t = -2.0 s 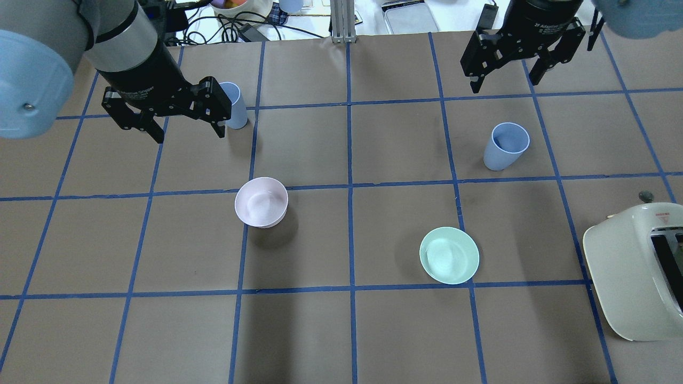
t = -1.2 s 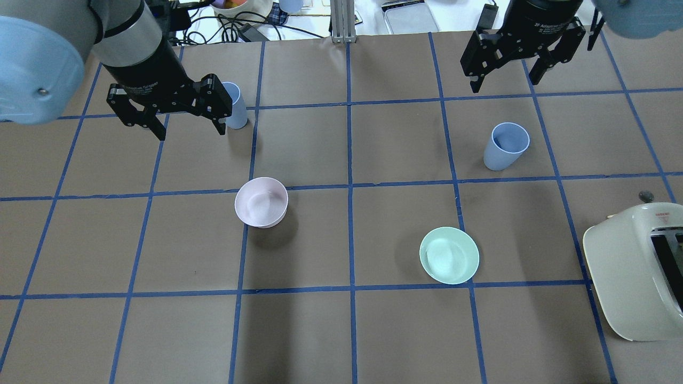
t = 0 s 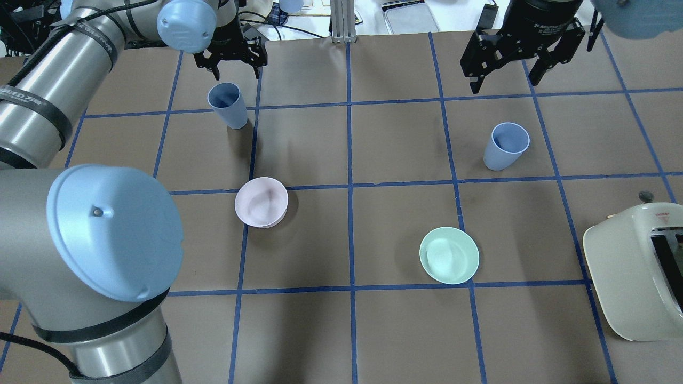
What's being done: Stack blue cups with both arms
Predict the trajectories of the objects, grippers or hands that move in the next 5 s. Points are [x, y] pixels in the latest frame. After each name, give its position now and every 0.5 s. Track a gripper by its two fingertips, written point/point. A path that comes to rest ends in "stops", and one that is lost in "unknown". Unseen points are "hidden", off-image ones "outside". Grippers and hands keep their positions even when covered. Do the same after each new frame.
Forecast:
blue cup: [228, 106] [228, 106] [228, 106] [235, 104] [266, 108] [321, 134] [344, 157] [354, 159] stops
robot's left gripper: [219, 77]/[256, 75] [233, 89]/[252, 88] [234, 94]/[250, 94] [238, 90]/[239, 90] [277, 91]/[278, 91] [345, 123]/[346, 123] [361, 143]/[362, 143] [348, 133]/[366, 128] [264, 88]/[309, 82] [189, 97]/[244, 93] [180, 109]/[236, 104]
robot's right gripper: [476, 89]/[529, 82] [475, 89]/[529, 82] [475, 89]/[529, 82] [475, 89]/[529, 82] [475, 89]/[529, 82] [475, 89]/[529, 82] [475, 89]/[529, 82] [475, 89]/[529, 83] [502, 87]/[552, 85] [521, 104]/[564, 105] [513, 136]/[553, 138]

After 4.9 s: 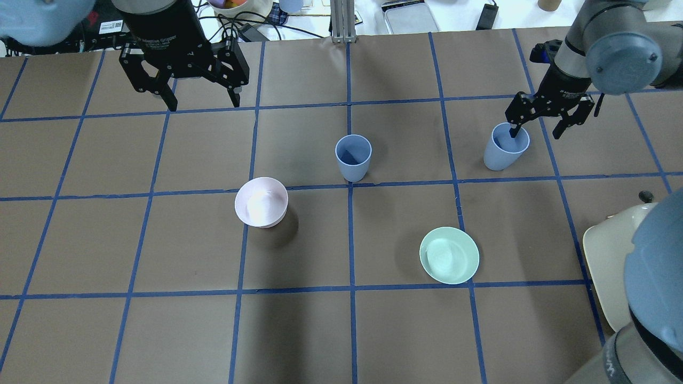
blue cup: [506, 146] [505, 143] [504, 140] [460, 129] [397, 116] [359, 123] [350, 128] [350, 132] [354, 139] [357, 145] [354, 146]
robot's right gripper: [514, 133]/[554, 134] [512, 144]/[542, 145] [522, 143]/[524, 143] [491, 116]/[494, 116] [420, 102]/[422, 102] [377, 122]/[379, 122] [367, 123]/[369, 123] [368, 129]/[370, 129] [370, 138]/[372, 138] [379, 132]/[392, 132] [428, 95]/[470, 93]

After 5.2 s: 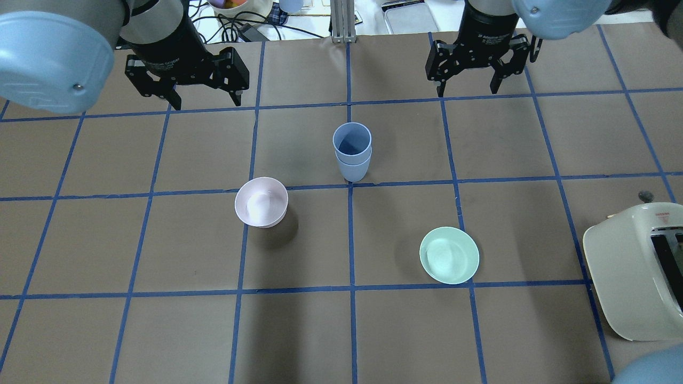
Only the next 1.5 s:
robot's right gripper: [442, 93]/[490, 90] [460, 77]/[514, 74] [466, 72]/[522, 70] [467, 70]/[524, 68]

